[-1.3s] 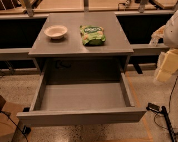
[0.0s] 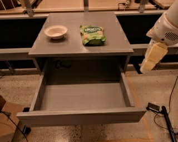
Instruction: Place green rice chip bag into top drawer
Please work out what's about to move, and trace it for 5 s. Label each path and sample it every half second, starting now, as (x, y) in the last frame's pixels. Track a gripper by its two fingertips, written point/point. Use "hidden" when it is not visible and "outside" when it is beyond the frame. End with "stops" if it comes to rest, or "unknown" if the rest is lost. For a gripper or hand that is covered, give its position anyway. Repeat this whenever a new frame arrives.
green rice chip bag: (93, 35) (93, 35) (93, 35) (93, 35) (93, 35) (93, 35) (93, 35) (92, 33) (92, 32) (96, 29) (98, 25)
robot gripper with yellow fingers: (143, 72)/(142, 66) (133, 60)/(133, 55) (122, 48)/(123, 43) (116, 37)/(116, 34) (113, 38)/(114, 34) (100, 41)/(102, 37) (90, 43)/(93, 37) (86, 41)/(90, 36) (86, 40)/(90, 34) (90, 35)/(95, 29) (93, 31)/(98, 24)

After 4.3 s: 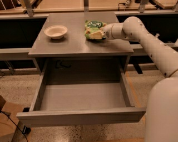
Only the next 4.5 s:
green rice chip bag: (96, 30) (98, 26) (99, 24) (98, 28) (95, 32) (89, 43) (83, 59) (77, 77) (80, 89) (84, 95)
robot gripper with yellow fingers: (89, 36)/(94, 31) (92, 32)/(97, 26) (97, 30)/(102, 21) (96, 33)/(101, 24) (94, 38)/(99, 28) (91, 51)/(95, 37) (87, 68)/(90, 53) (82, 88)/(85, 72) (80, 93)/(84, 78) (80, 92)/(84, 77)

